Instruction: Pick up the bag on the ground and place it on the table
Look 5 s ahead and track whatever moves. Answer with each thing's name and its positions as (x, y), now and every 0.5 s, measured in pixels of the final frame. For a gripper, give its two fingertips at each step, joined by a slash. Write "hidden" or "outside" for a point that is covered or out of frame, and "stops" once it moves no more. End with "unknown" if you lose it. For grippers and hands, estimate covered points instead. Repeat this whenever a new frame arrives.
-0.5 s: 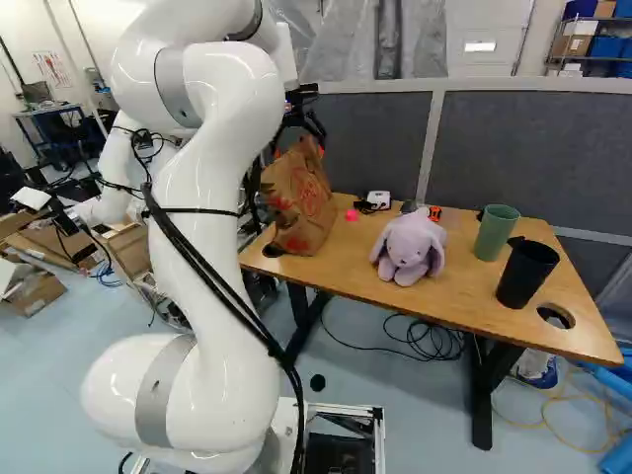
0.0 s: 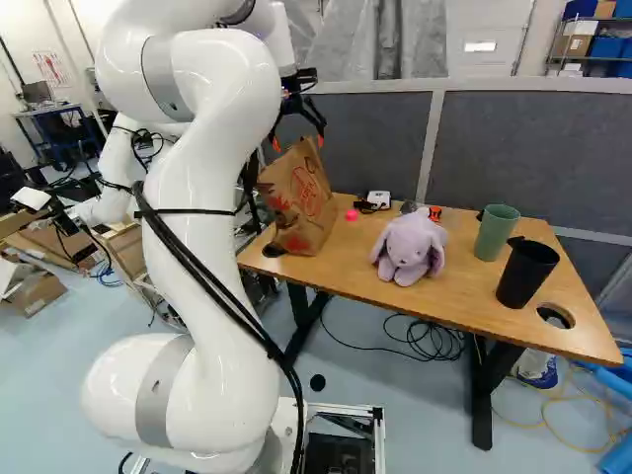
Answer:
brown paper bag: (297, 200) (300, 197) (304, 193) (312, 185) (319, 177) stops
robot gripper: (278, 151)/(321, 147) (278, 150)/(321, 146) (278, 149)/(322, 144) (278, 149)/(322, 144) (278, 149)/(322, 144) (278, 150)/(322, 145) (278, 151)/(323, 147) (280, 157)/(323, 153) (280, 164)/(323, 160) (280, 175)/(323, 171) (279, 188)/(322, 184)

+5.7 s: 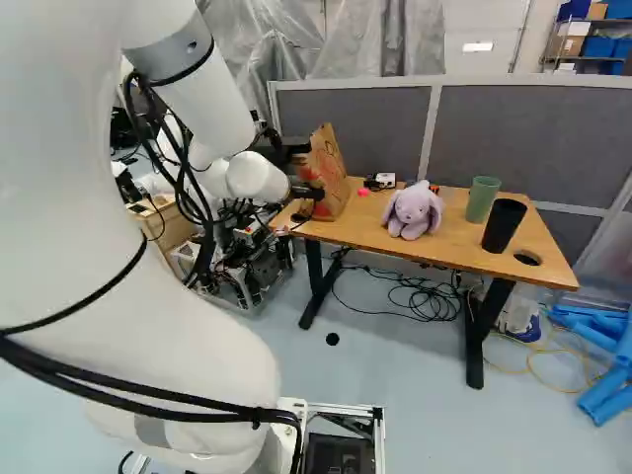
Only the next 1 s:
robot gripper: (278, 206)/(320, 202) (278, 220)/(319, 216) (277, 229)/(318, 225)

